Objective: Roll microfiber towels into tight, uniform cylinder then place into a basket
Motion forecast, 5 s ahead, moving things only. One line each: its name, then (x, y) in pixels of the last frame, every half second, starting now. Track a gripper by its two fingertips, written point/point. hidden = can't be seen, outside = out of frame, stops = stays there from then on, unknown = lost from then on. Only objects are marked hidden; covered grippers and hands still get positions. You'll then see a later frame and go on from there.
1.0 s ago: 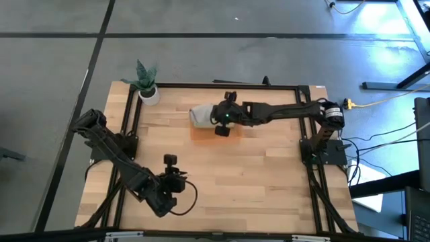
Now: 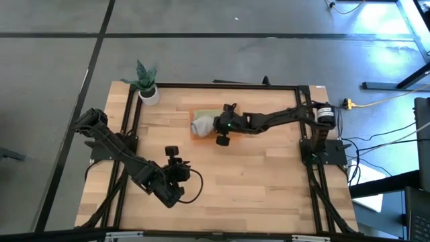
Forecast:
robot's left gripper: (190, 162)/(190, 166) (189, 163)/(190, 166) (189, 163)/(190, 166) (189, 163)/(190, 166) (188, 166)/(188, 169) (189, 168)/(189, 171) (188, 158)/(188, 158) (178, 147)/(178, 147) (170, 140)/(170, 140) (164, 139)/(164, 139) (168, 144)/(168, 144)
robot's right gripper: (213, 125)/(214, 121) (215, 129)/(215, 126) (215, 131)/(215, 125) (215, 130)/(216, 121) (218, 133)/(220, 123) (221, 136)/(222, 127) (226, 137)/(225, 137) (248, 143)/(248, 143) (264, 145)/(264, 144) (266, 148)/(266, 148) (266, 151)/(266, 151)

